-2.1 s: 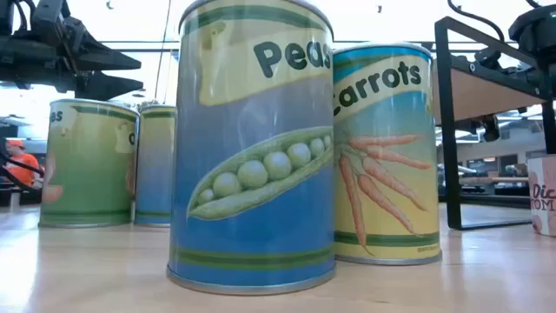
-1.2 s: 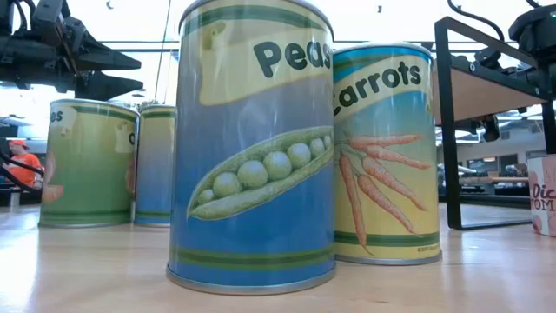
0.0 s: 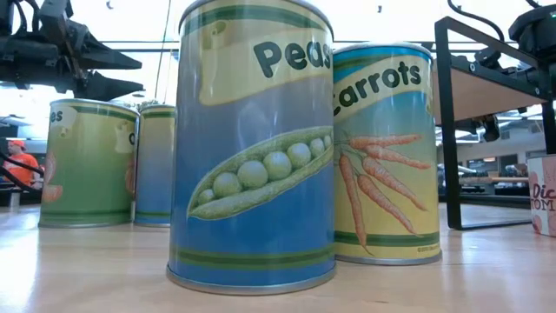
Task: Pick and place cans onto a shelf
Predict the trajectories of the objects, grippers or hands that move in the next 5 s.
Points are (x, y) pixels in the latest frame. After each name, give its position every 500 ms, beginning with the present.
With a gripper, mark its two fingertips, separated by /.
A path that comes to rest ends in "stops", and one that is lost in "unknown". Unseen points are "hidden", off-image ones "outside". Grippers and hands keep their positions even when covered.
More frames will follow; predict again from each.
robot's left gripper: (143, 90)/(143, 70) (144, 87)/(144, 65) (143, 43)/(136, 16) (142, 44)/(136, 18) (142, 8)/outside (144, 20)/outside (145, 21)/outside (150, 26)/outside (153, 25)/outside (157, 28)/outside (158, 31)/outside
robot's right gripper: (419, 110)/(430, 123) (419, 110)/(430, 123) (422, 48)/(422, 71) (444, 12)/(434, 39) (423, 2)/(418, 30) outside/(417, 14) outside outside outside outside outside

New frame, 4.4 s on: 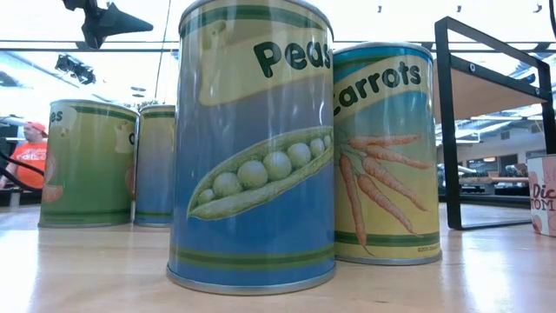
green tomato can: (89, 163) (89, 163) (89, 163) (89, 163) (89, 163) (89, 163) (91, 163) (95, 163) (108, 163) (124, 159) hidden
robot's left gripper: (155, 28)/outside (158, 31)/outside (157, 30)/outside (151, 36)/outside (44, 108)/outside (19, 155)/outside (89, 162)/(37, 131) (114, 155)/(71, 129) (123, 157)/(94, 139) (165, 123)/(154, 106) (263, 66)/(264, 44)

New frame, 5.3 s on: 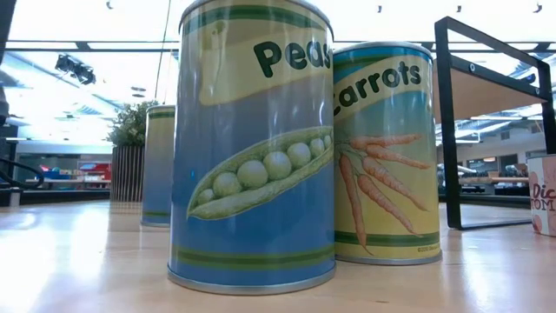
robot's left gripper: (299, 61)/(303, 40) (312, 94)/(318, 82) (307, 87)/(312, 81) (304, 84)/(306, 87) (297, 81)/(303, 84) (304, 87)/(311, 91) (312, 87)/(319, 98) (287, 71)/(289, 49) (209, 55)/(185, 24) (113, 43)/(73, 8) (64, 76)/outside
robot's right gripper: outside outside/(406, 6) outside/(399, 14) outside/(392, 15) outside/(392, 20) outside/(393, 25) outside/(388, 21) outside/(387, 24) (361, 16)/(368, 39) (328, 3)/(343, 34) outside/(323, 18)

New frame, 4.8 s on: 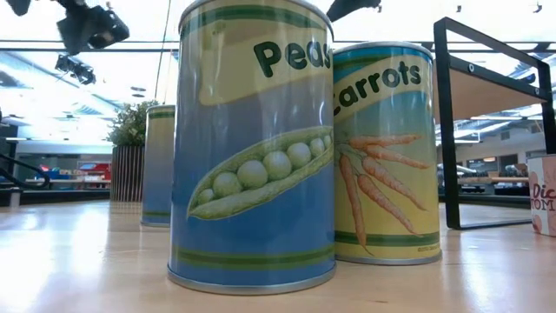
robot's left gripper: (74, 57)/(24, 18) (60, 103)/outside (118, 127)/(64, 97) (164, 156)/(138, 142) (185, 178)/(170, 171) (196, 180)/(197, 173) (250, 108)/(263, 93) (266, 69)/(284, 57) (280, 99)/(300, 92) (280, 110)/(299, 103) (283, 111)/(302, 102)
robot's right gripper: outside/(323, 22) outside/(332, 19) outside/(335, 15) outside/(333, 13) outside/(333, 11) outside/(335, 11) outside/(365, 13) (363, 4)/(370, 22) (360, 6)/(368, 23) (355, 2)/(364, 20) (355, 0)/(364, 20)

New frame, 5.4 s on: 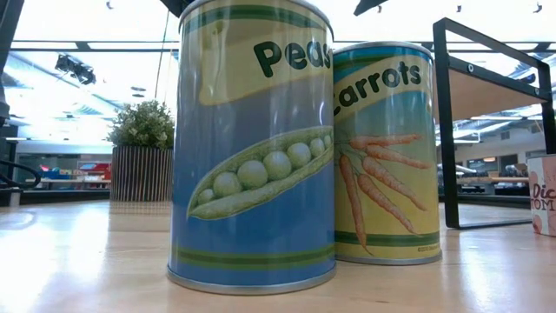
robot's left gripper: (281, 112)/(300, 103) (282, 112)/(300, 103) (282, 111)/(301, 102) (284, 108)/(302, 100) (287, 108)/(303, 100) (284, 112)/(304, 100) (276, 109)/(297, 101) (269, 102)/(290, 96) (250, 108)/(277, 100) (255, 112)/(264, 95) (252, 58)/(252, 29)
robot's right gripper: outside/(354, 13) outside outside outside outside outside outside outside outside outside outside

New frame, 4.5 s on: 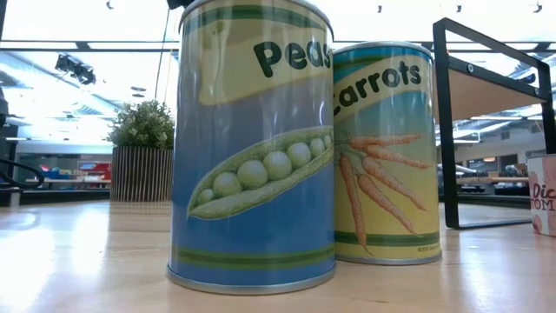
blue peas can: (254, 146) (254, 146) (254, 146) (254, 146) (254, 146) (254, 146) (254, 146) (254, 146) (232, 111) (210, 77) hidden
robot's left gripper: (255, 112)/(264, 95) (252, 58)/(252, 29) (212, 48)/(228, 3) (158, 48)/outside (113, 5)/outside (88, 28)/outside (88, 25)/outside (76, 24)/outside (75, 31)/outside (74, 39)/outside (72, 52)/outside
robot's right gripper: outside outside outside outside outside outside outside outside/(235, 34) (290, 26)/(228, 84) (277, 78)/(241, 115) outside/(256, 40)

